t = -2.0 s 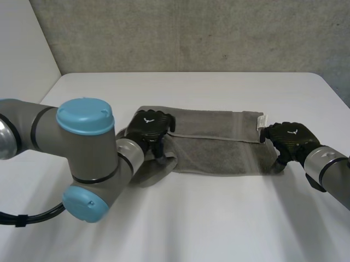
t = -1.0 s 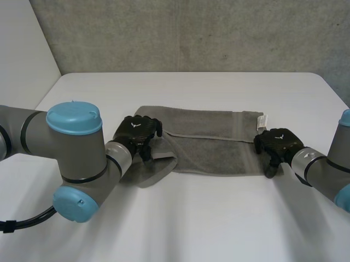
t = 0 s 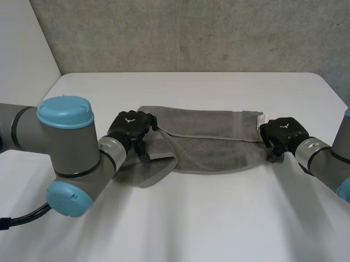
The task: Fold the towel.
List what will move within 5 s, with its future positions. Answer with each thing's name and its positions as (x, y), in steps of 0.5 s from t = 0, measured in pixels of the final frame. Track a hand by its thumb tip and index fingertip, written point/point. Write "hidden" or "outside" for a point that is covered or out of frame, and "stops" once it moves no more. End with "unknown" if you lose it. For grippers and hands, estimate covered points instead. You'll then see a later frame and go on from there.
gray towel: (196, 144) (197, 145) (197, 145) (197, 145) (197, 145) (194, 144) (194, 144) (179, 141) (172, 140) (172, 142) (171, 144)
left black-gloved robot hand: (147, 160)/(155, 130) (149, 165)/(159, 133) (151, 168)/(161, 136) (152, 170)/(161, 138) (152, 171)/(161, 140) (151, 169)/(160, 137) (150, 162)/(158, 142) (105, 129)/(110, 115) (86, 130)/(93, 113) (91, 157)/(106, 135) (97, 184)/(119, 157)
right black-gloved robot hand: (272, 160)/(269, 146) (269, 158)/(265, 146) (270, 168)/(257, 145) (270, 171)/(255, 144) (269, 165)/(258, 144) (267, 154)/(259, 140) (270, 151)/(262, 138) (282, 147)/(274, 133) (287, 146)/(279, 133) (285, 149)/(277, 136) (283, 151)/(275, 139)

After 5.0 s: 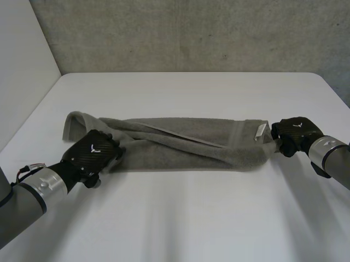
gray towel: (171, 144) (171, 142) (183, 137) (192, 144) (195, 129) (186, 54) (190, 129) (190, 130) (190, 130) (192, 128) (198, 118)
left black-gloved robot hand: (97, 184)/(119, 157) (96, 167)/(116, 146) (89, 146)/(106, 124) (89, 136)/(101, 120) (91, 130)/(99, 121) outside (94, 151)/(103, 138) (100, 163)/(112, 145) (105, 166)/(122, 142) (104, 149)/(116, 127) (83, 116)/(94, 93)
right black-gloved robot hand: (283, 151)/(275, 139) (285, 147)/(278, 135) (293, 126)/(286, 114) (294, 120)/(285, 109) (294, 119)/(282, 108) outside (272, 158)/(261, 145) (274, 162)/(264, 149) (274, 163)/(264, 150) (279, 155)/(270, 141) (314, 119)/(304, 102)

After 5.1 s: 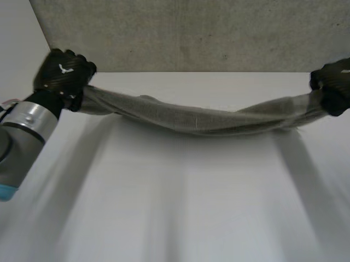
gray towel: (200, 115) (203, 152) (189, 41) (189, 107) (199, 136) (202, 147) (202, 142) stops
left black-gloved robot hand: (77, 108)/(87, 83) (89, 114)/(99, 95) outside (89, 111)/(100, 88) (82, 141)/(96, 120) (99, 141)/(112, 123) (118, 121)/(128, 103) (117, 131)/(135, 90) (116, 135)/(132, 87) (124, 151)/(138, 100) (125, 153)/(140, 102)
right black-gloved robot hand: (325, 108)/(315, 90) (313, 123)/(299, 110) (327, 9)/(323, 0) (295, 121)/(285, 106) (321, 142)/(308, 127) (316, 146)/(302, 131) (298, 129)/(290, 114) (292, 141)/(284, 103) (304, 152)/(291, 121) (298, 179)/(288, 159) (297, 174)/(289, 156)

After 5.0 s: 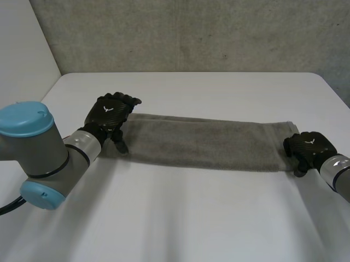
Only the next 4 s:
gray towel: (204, 143) (206, 143) (207, 143) (209, 143) (223, 148) (207, 148) (195, 149) (186, 149) (176, 149)
left black-gloved robot hand: (125, 153)/(140, 102) (125, 153)/(140, 102) (126, 154)/(140, 103) (126, 154)/(141, 104) (124, 143)/(137, 89) (124, 139)/(138, 84) (124, 132)/(134, 75) (122, 123)/(129, 64) (121, 115)/(124, 53)
right black-gloved robot hand: (297, 174)/(289, 156) (303, 169)/(295, 152) (310, 164)/(302, 149) (316, 159)/(309, 146) (291, 112)/(282, 95) (197, 147)/(179, 122) (171, 164)/(149, 137) (165, 170)/(141, 144) (160, 176)/(134, 150)

